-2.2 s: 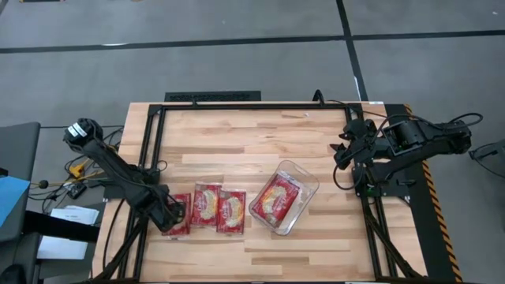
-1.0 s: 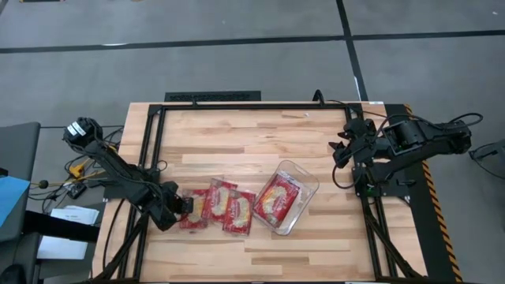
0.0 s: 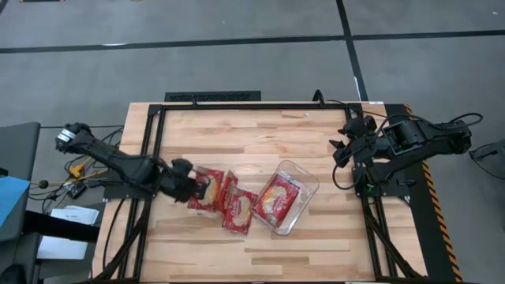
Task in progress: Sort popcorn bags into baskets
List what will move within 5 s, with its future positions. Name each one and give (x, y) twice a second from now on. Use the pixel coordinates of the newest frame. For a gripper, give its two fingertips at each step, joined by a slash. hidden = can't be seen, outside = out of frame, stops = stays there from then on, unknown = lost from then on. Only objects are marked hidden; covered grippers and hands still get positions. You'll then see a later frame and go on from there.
red popcorn bag: (208, 191) (224, 171) (253, 171) (272, 186) (272, 202) stops
red popcorn bag: (224, 194) (214, 192) stops
robot's left gripper: (199, 186)/(199, 186) (217, 161)/(217, 161) (254, 158)/(254, 159) (276, 172)/(275, 172) (279, 191)/(279, 191) (271, 201)/(271, 200) (270, 204)/(267, 202) (285, 189)/(280, 189) (235, 164)/(234, 169) (226, 160)/(225, 166) (222, 159)/(221, 172)
robot's right gripper: (329, 141)/(338, 131) (329, 140)/(338, 128) (332, 132)/(342, 120) (334, 127)/(345, 116) (334, 125)/(345, 115) (334, 125)/(345, 115) (334, 125)/(345, 115) (334, 125)/(345, 116) (333, 128)/(344, 118) stops

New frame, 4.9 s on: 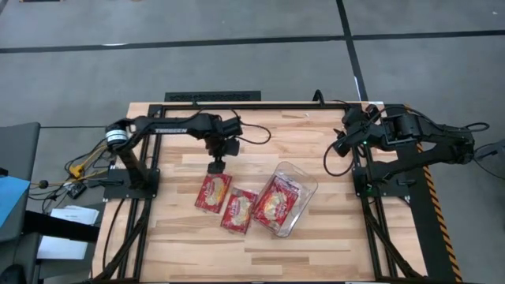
red popcorn bag: (213, 191) (213, 191) (213, 191) (215, 193) (223, 201) (225, 197) (233, 174) (244, 166) (260, 176) (272, 193) (279, 205)
robot's left gripper: (225, 156)/(224, 169) (201, 170)/(209, 180) (201, 177)/(212, 181) (210, 180)/(219, 183) (222, 189)/(223, 190) (228, 182)/(228, 182) (231, 164)/(231, 164) (240, 153)/(240, 153) (258, 165)/(258, 165) (270, 184)/(270, 184) (275, 180)/(275, 180)

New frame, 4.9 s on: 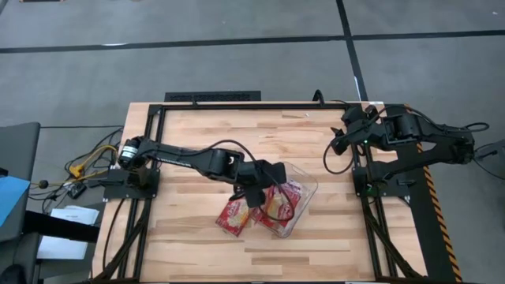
robot's left gripper: (274, 182)/(274, 182) (265, 158)/(265, 158) (244, 158)/(239, 170) (237, 146)/(233, 166) (235, 142)/(232, 162) (236, 139)/(234, 159) (236, 139)/(234, 158) (236, 139)/(234, 158) (239, 138)/(238, 158) (238, 138)/(238, 157) (233, 144)/(235, 162)
robot's right gripper: (330, 128)/(341, 119) (305, 158)/(306, 143) (278, 198)/(271, 184) (270, 200)/(264, 191) (270, 188)/(270, 187) (288, 186)/(288, 185) (284, 194)/(284, 193) (287, 199)/(287, 197) (292, 206)/(291, 202) (290, 220)/(285, 209) (293, 219)/(290, 207)

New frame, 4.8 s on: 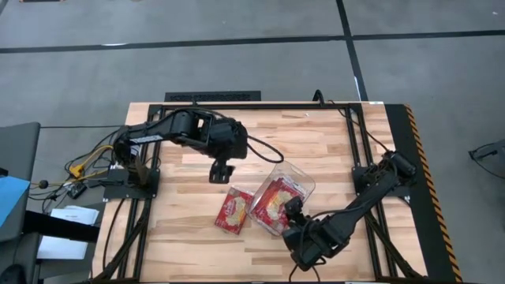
red popcorn bag: (234, 210) (234, 210) (233, 207) (232, 203) (231, 192) (230, 182) (229, 181) (228, 181) (231, 180) (238, 176) (235, 175)
robot's left gripper: (237, 146)/(235, 165) (222, 164)/(228, 180) (216, 196)/(226, 206) (221, 215)/(225, 220) (207, 188)/(209, 190) (213, 180)/(214, 180) (207, 165)/(214, 173) (203, 173)/(212, 180) (207, 177)/(213, 183) (217, 183)/(217, 183) (220, 170)/(220, 170)
robot's right gripper: (288, 222)/(283, 211) (309, 213)/(309, 199) (315, 210)/(316, 198) (312, 203)/(314, 192) (307, 196)/(310, 186) (287, 183)/(290, 172) (275, 187)/(275, 175) (256, 189)/(255, 177) (255, 195)/(253, 185) (255, 195)/(254, 185) (260, 179)/(260, 170)

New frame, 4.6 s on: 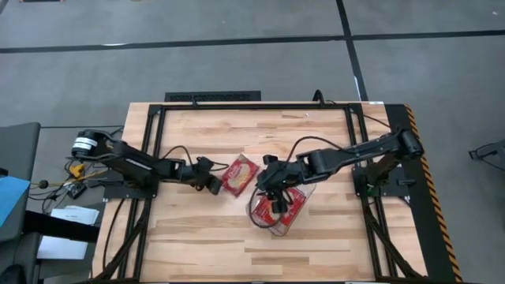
red popcorn bag: (239, 175) (234, 175) (229, 175) (226, 174) (225, 174) (226, 174) (226, 170) (228, 151) (230, 131) (231, 135) (239, 120)
robot's left gripper: (218, 183)/(218, 183) (218, 168)/(218, 168) (220, 163)/(220, 163) (219, 163)/(219, 163) (219, 162)/(219, 162) (219, 161)/(219, 161) (221, 154)/(221, 154) (207, 131)/(213, 139) (198, 122)/(207, 128) (217, 128)/(224, 137) (224, 125)/(228, 136)
robot's right gripper: (257, 195)/(255, 185) (261, 178)/(260, 167) (251, 170)/(248, 152) (240, 174)/(235, 158) (233, 172)/(229, 157) (233, 173)/(230, 165) (230, 170)/(230, 170) (233, 145)/(233, 145) (243, 128)/(243, 128) (244, 130)/(244, 130) (255, 119)/(255, 118)

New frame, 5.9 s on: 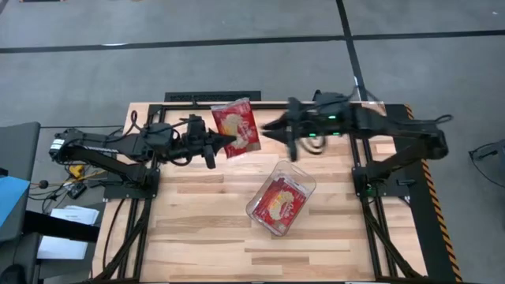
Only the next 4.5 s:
red popcorn bag: (236, 128) (258, 176) (272, 198) (277, 201) stops
robot's left gripper: (235, 134)/(235, 135) (254, 187)/(254, 187) (265, 207)/(266, 207) (271, 202)/(271, 202) (271, 197)/(273, 199) (273, 195)/(275, 197) (274, 196)/(278, 200) (272, 201)/(276, 206) (269, 194)/(271, 197) (231, 146)/(223, 154)
robot's right gripper: (261, 133)/(261, 127) (324, 118)/(326, 110) (330, 129)/(330, 122) (329, 132)/(330, 125) (329, 131)/(330, 124) (329, 131)/(330, 124) (324, 133)/(326, 126) (320, 136)/(322, 129) (322, 145)/(322, 138) (346, 154)/(343, 145)

